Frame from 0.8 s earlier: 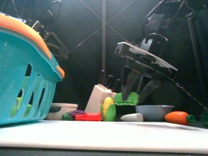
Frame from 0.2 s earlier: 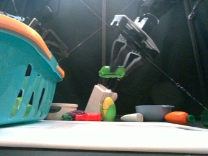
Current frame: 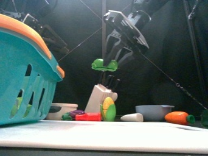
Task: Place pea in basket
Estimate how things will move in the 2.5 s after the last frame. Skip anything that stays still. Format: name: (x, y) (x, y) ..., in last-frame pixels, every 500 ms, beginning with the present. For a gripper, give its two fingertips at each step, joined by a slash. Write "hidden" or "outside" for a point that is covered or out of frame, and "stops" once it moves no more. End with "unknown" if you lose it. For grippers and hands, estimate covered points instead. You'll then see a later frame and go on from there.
green toy pea pod: (105, 65) (77, 45) (52, 45) (44, 55) (35, 65) (29, 74)
left gripper: (68, 46)/(68, 53) (64, 39)/(65, 45) stops
right gripper: (105, 66)/(113, 68) (77, 45)/(86, 48) (48, 44)/(60, 49) (45, 44)/(56, 53) (41, 44)/(53, 56) (38, 44)/(50, 59)

